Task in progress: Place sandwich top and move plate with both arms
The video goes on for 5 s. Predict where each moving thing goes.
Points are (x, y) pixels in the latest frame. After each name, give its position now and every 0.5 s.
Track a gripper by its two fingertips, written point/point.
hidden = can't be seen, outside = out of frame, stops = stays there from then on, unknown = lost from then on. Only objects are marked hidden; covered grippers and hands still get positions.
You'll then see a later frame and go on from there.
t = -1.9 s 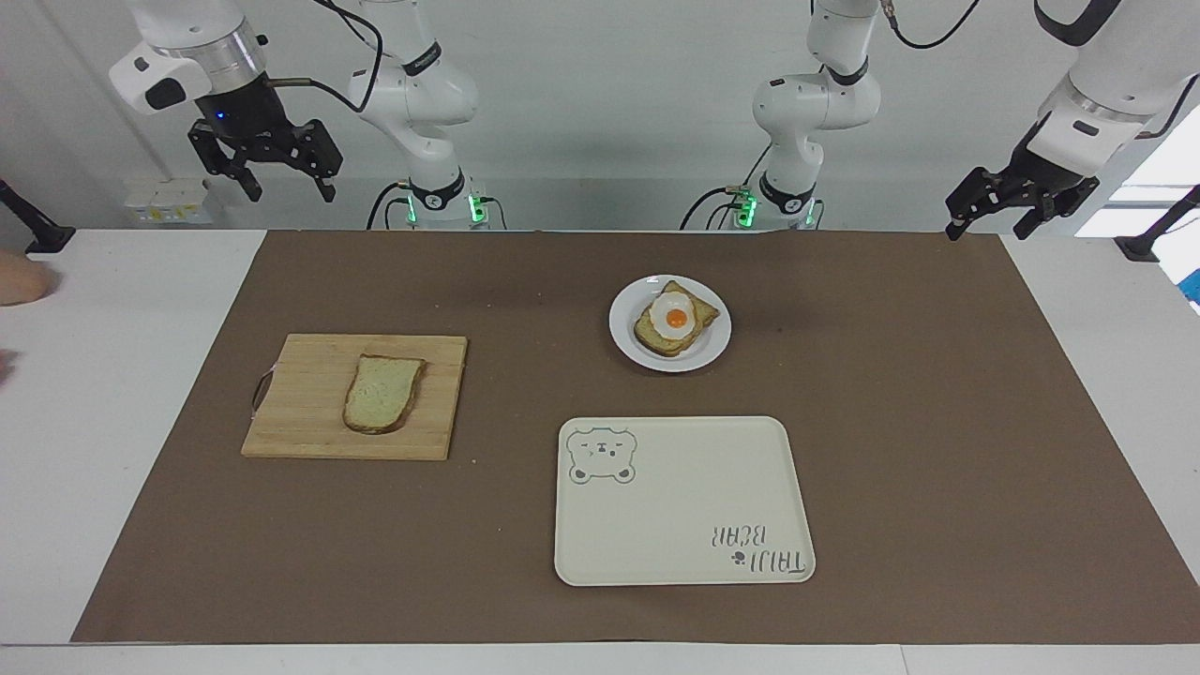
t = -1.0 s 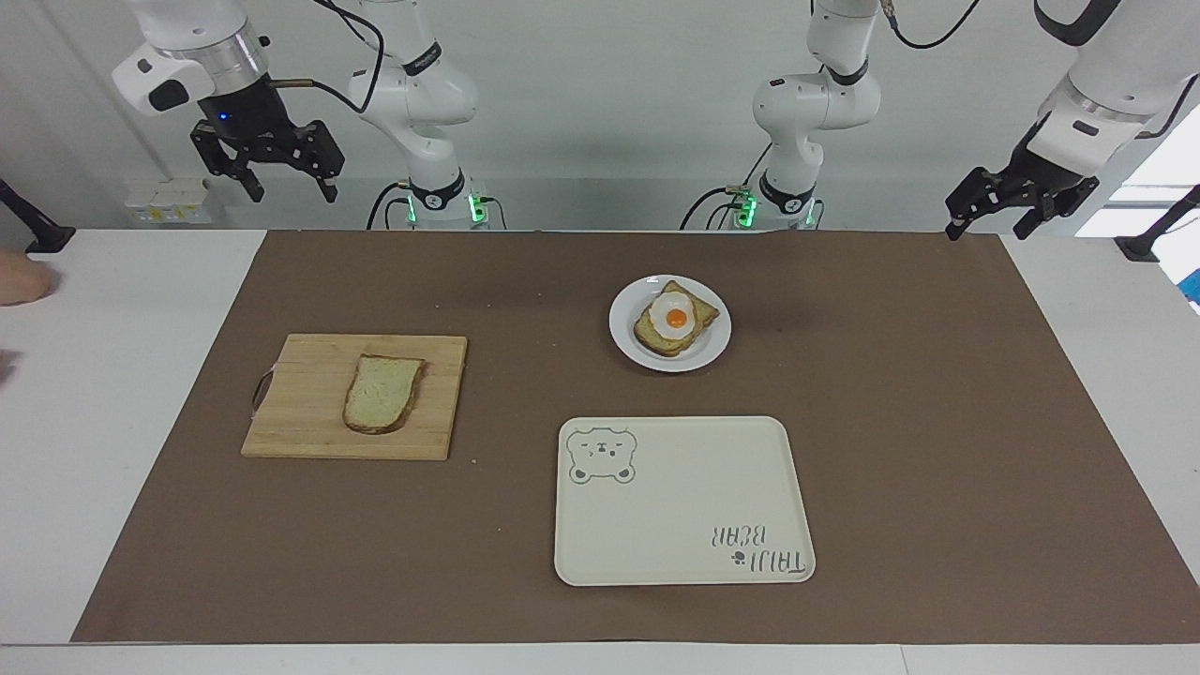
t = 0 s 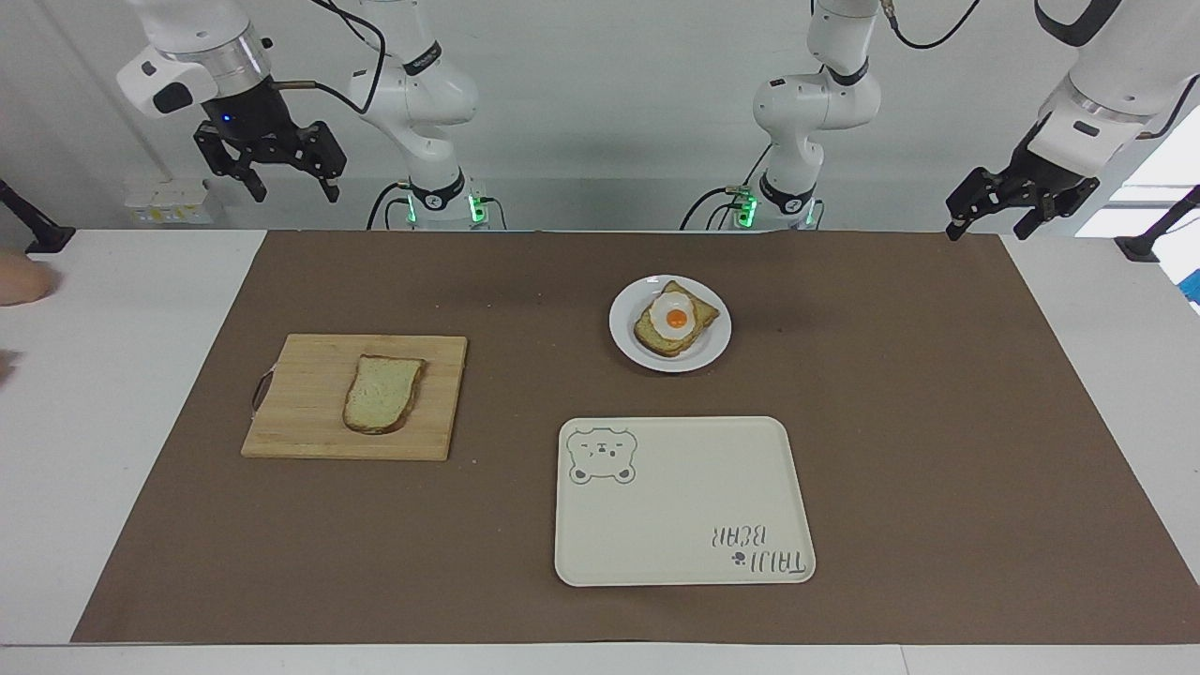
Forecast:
robot's right gripper: (263, 196)/(331, 197) (263, 208)/(331, 209) (268, 221)/(335, 222) (276, 240)/(341, 241) (290, 300)/(352, 301) (294, 365)/(352, 368) (305, 385)/(357, 389) (320, 383)/(370, 387) (337, 387)/(363, 388) (349, 388)/(360, 389) (353, 389)/(353, 389)

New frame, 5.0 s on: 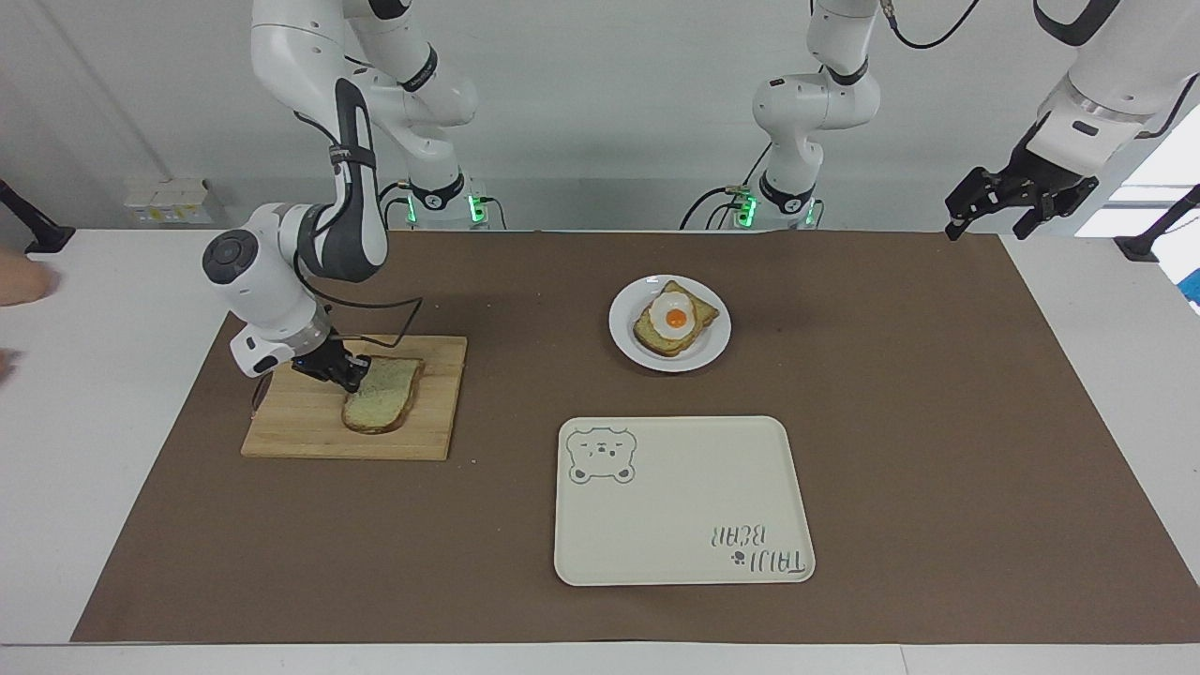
plain bread slice: (381, 394) (367, 380) (384, 352) (434, 331) (515, 318) (599, 303) (656, 299) (681, 303) (689, 310) (678, 316) (670, 319)
robot's right gripper: (353, 389)/(353, 389) (344, 379)/(344, 379) (351, 336)/(352, 336) (406, 317)/(407, 317) (487, 303)/(487, 302) (573, 287)/(574, 287) (635, 282)/(636, 281) (664, 286)/(665, 286) (671, 296)/(672, 296) (646, 315)/(654, 313) (586, 343)/(631, 334)

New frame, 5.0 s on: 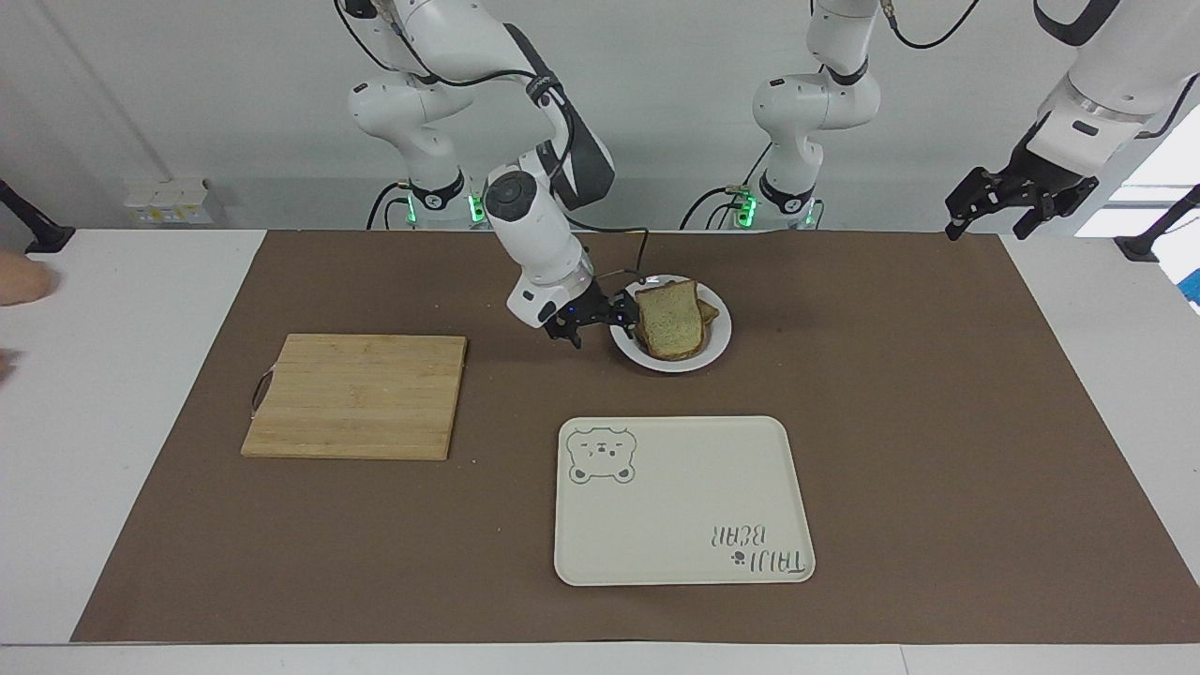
robot's left gripper: (955, 235)/(1018, 233) (952, 235)/(1016, 234) (941, 238)/(1004, 238) (869, 285)/(924, 292) (807, 295)/(854, 316) (745, 312)/(787, 335) (711, 316)/(749, 336) (711, 327)/(731, 336) (705, 329)/(719, 335) (699, 328)/(704, 330) (704, 327)/(707, 329)
robot's right gripper: (581, 345)/(628, 336) (478, 357)/(532, 353) (425, 332)/(483, 332) (347, 297)/(406, 303) (284, 258)/(350, 263) (259, 214)/(328, 221) stops

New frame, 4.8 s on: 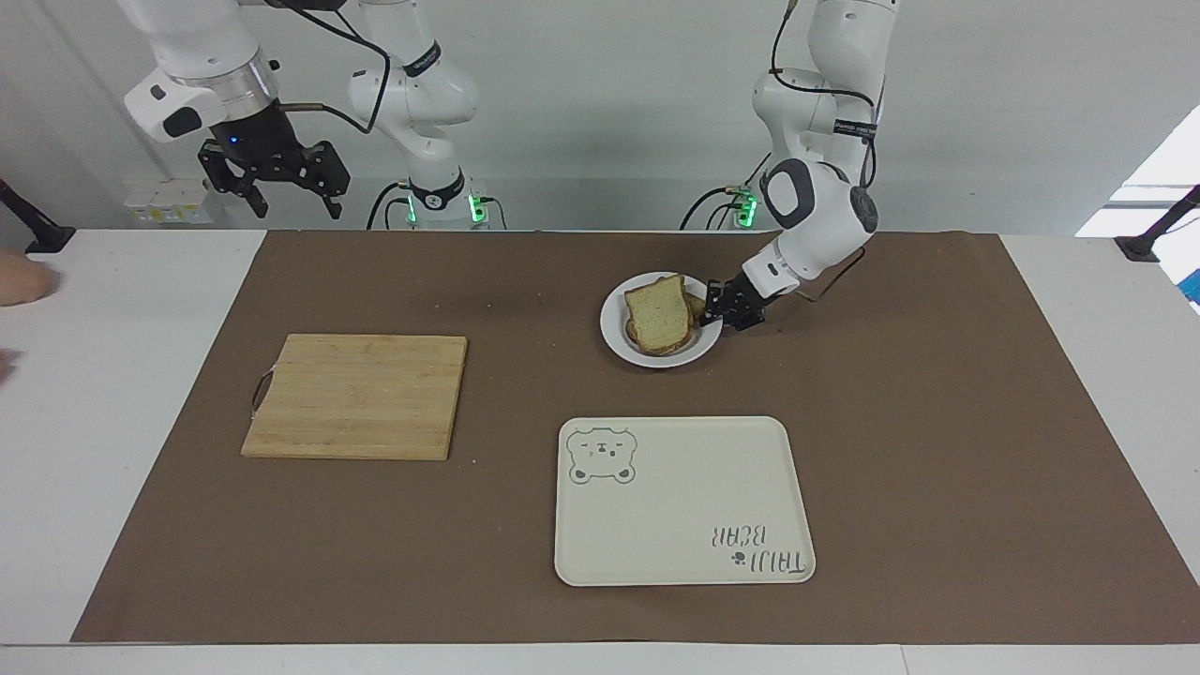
plain bread slice: (658, 313) (670, 328) (681, 342) (689, 363) (692, 401) (681, 453) (662, 481) (652, 484) stops
white round plate: (662, 319) (675, 332) (688, 346) (695, 366) (700, 407) (690, 457) (667, 484) (654, 486) stops
toast with fried egg: (666, 315) (680, 327) (694, 340) (701, 360) (703, 399) (694, 448) (670, 475) (658, 476) stops
robot's left gripper: (701, 325)/(705, 327) (710, 330)/(713, 332) (735, 345)/(738, 347) (744, 364)/(746, 366) (751, 399)/(754, 400) (740, 450)/(743, 451) (718, 476)/(725, 479) (780, 455)/(817, 470) (834, 406)/(889, 417) (900, 364)/(963, 364) (918, 281)/(983, 281)

